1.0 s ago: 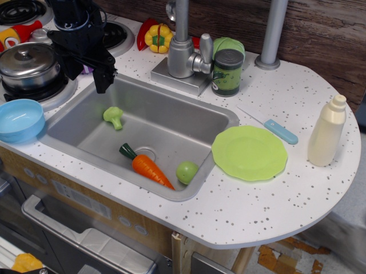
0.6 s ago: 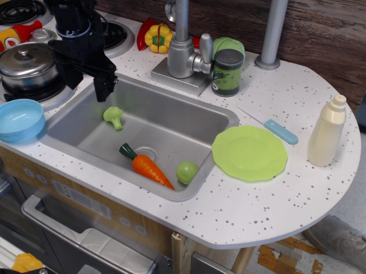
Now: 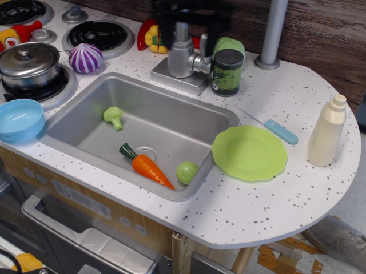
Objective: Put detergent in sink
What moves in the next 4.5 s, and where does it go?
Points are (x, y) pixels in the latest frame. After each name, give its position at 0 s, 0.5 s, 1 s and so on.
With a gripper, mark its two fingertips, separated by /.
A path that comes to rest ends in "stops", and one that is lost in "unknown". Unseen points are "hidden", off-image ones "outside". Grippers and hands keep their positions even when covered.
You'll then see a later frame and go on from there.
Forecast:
cream detergent bottle: (327, 132) (326, 132) (326, 132) (326, 132) (323, 130) (319, 128) (296, 107) (240, 75) (179, 99) (185, 135)
light green plate: (249, 153) (249, 153) (249, 153) (249, 153) (249, 153) (249, 153) (247, 158) (242, 167) stops
black robot gripper: (168, 47)/(209, 54) (254, 51)/(298, 59) (277, 71)/(321, 80) (300, 92)/(344, 101) (305, 104)/(344, 112) (306, 115)/(340, 119) (284, 101)/(315, 105) (228, 66)/(259, 74) (166, 93)/(191, 99) (172, 131)/(194, 135)

